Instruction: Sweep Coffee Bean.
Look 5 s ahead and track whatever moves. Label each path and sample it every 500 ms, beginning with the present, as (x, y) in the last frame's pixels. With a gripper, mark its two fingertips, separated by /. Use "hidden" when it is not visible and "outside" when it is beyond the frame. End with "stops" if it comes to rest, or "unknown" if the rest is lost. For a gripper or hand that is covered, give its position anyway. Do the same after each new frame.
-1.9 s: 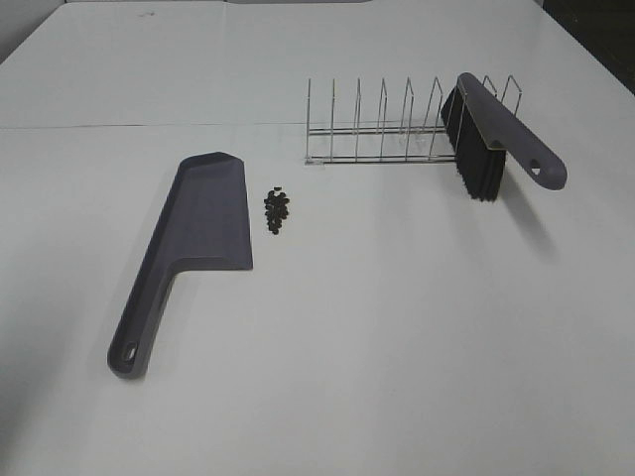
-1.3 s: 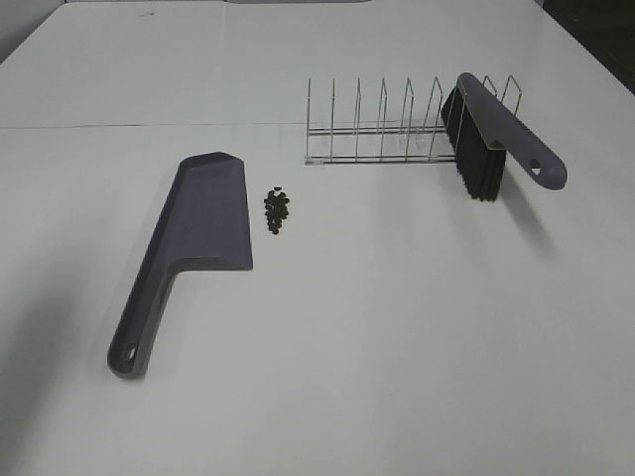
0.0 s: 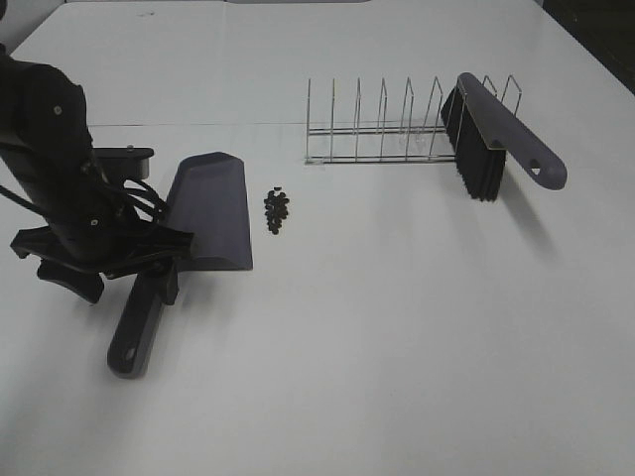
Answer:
gray dustpan: (187, 250) (185, 251) (180, 241) (170, 216) (169, 211) (170, 216) (170, 221) stops
gray brush with black bristles: (496, 138) (496, 138) (496, 138) (496, 138) (496, 138) (496, 138) (496, 138) (496, 138) (496, 138) (498, 136) (507, 108)
left gripper: (96, 302)/(171, 303) (112, 307)/(163, 310) (116, 299)/(154, 302) (105, 272)/(145, 275) (102, 265)/(143, 268) stops
right gripper: outside outside outside outside outside (575, 108)/(633, 111) (524, 61)/(601, 66) (480, 70)/(553, 72) (465, 98)/(521, 101) (468, 121)/(507, 122) (481, 105)/(514, 103)

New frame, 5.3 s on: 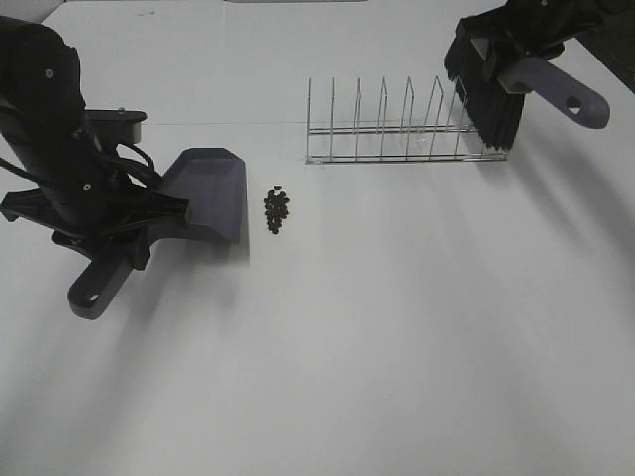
gray dustpan: (170, 223) (168, 226) (169, 232) (175, 247) (180, 261) stops
gray brush with black bristles: (514, 80) (517, 20) (484, 80) (439, 164) (386, 215) (305, 233) (254, 216) (269, 141) (383, 67) (546, 109) (538, 176)
pile of coffee beans: (277, 209) (277, 209) (277, 209) (277, 209) (277, 209) (251, 218) (192, 239) (183, 242) stops
left gripper: (102, 267)/(142, 270) (99, 269)/(139, 273) (101, 278)/(141, 282) (109, 300)/(148, 304) (116, 322)/(154, 326) stops
right gripper: (487, 79)/(522, 76) outside (427, 124)/(470, 119) (405, 159)/(444, 154) (356, 209)/(391, 203) (276, 228)/(312, 219) (222, 210)/(260, 199) (231, 134)/(271, 121) (343, 46)/(387, 33) (512, 105)/(556, 97) (500, 169)/(540, 161)

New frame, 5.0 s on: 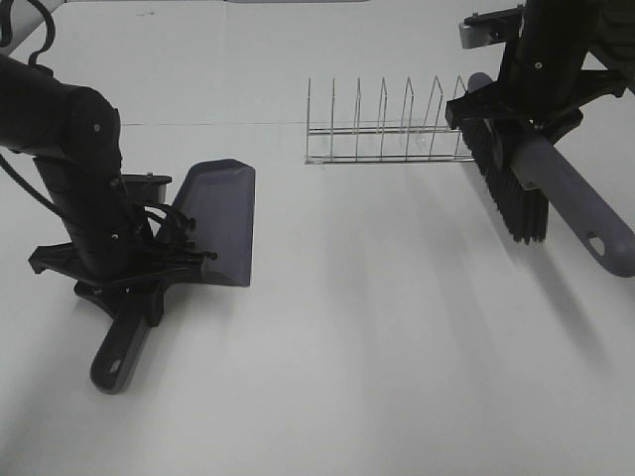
gray dustpan: (183, 262) (183, 262) (184, 262) (184, 262) (184, 262) (185, 262) (185, 262) (185, 262) (198, 258) (213, 254) (225, 251)
gray brush with black bristles: (538, 176) (539, 177) (539, 179) (533, 181) (526, 184) (517, 180) (504, 165) (490, 149) stops
pile of coffee beans: (183, 242) (183, 242) (184, 242) (184, 242) (184, 242) (185, 242) (185, 242) (185, 242) (197, 240) (211, 239) (223, 237)
left gripper: (116, 322)/(155, 326) (117, 322)/(155, 326) (117, 322)/(156, 326) (117, 322)/(156, 326) (118, 322)/(157, 325) (118, 322)/(157, 325) (118, 322)/(157, 325) (118, 322)/(157, 325) (129, 318)/(179, 318) (141, 313)/(203, 311) (143, 294)/(218, 291)
right gripper: (500, 169)/(540, 161) (503, 171)/(541, 163) (505, 173)/(542, 166) (500, 175)/(537, 168) (494, 177)/(531, 171) (486, 169)/(528, 164) (475, 142)/(528, 140) (463, 114)/(529, 115) (457, 88)/(527, 92) (451, 63)/(524, 69) (452, 46)/(530, 54)

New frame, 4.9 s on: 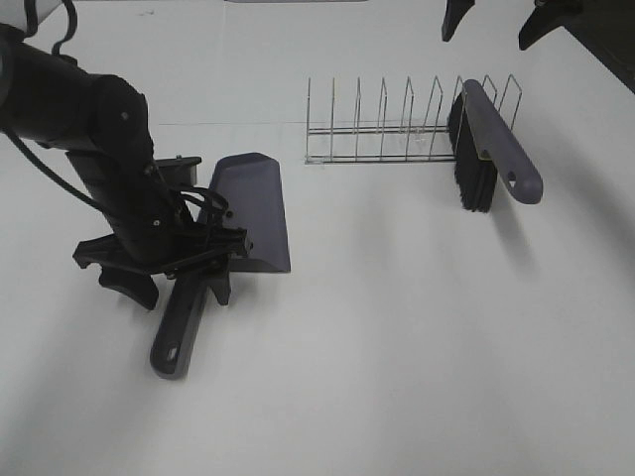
left gripper: (152, 308)/(224, 304) (69, 220)/(128, 222) (0, 188)/(15, 190) outside outside outside outside outside outside outside outside
right gripper: (446, 41)/(522, 49) (522, 98)/(589, 104) (601, 153)/(633, 159) outside outside outside outside outside outside outside outside

